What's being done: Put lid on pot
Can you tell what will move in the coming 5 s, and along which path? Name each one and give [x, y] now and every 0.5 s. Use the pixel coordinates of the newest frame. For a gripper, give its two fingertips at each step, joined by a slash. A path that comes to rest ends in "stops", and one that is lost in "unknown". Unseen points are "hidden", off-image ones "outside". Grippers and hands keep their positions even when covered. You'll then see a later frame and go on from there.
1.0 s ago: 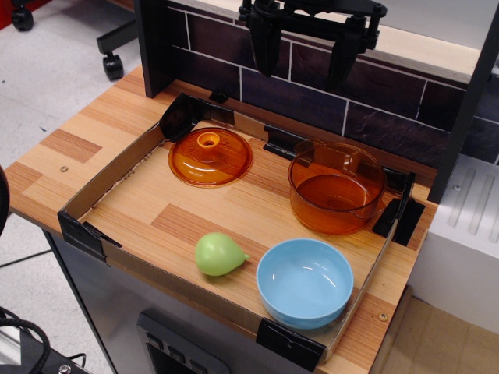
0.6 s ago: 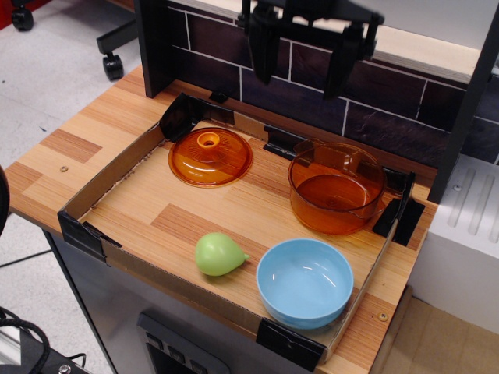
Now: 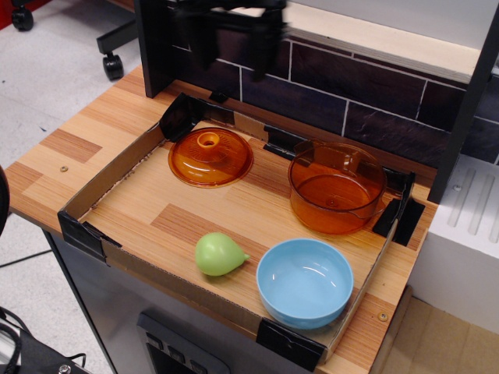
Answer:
orange transparent lid: [211, 157] [211, 157] [211, 157] [211, 157] [212, 157] [212, 154] [213, 130] [257, 137] [309, 168] [330, 173] [343, 176]
black robot gripper: [204, 69]/[259, 79] [185, 93]/[232, 104] [181, 126]/[227, 137] [184, 143]/[224, 154] [196, 146]/[218, 153] [196, 142]/[219, 150] [196, 116]/[222, 123] [240, 120]/[270, 127] [294, 152]/[325, 160] [314, 158]/[346, 167] [324, 160]/[361, 171]

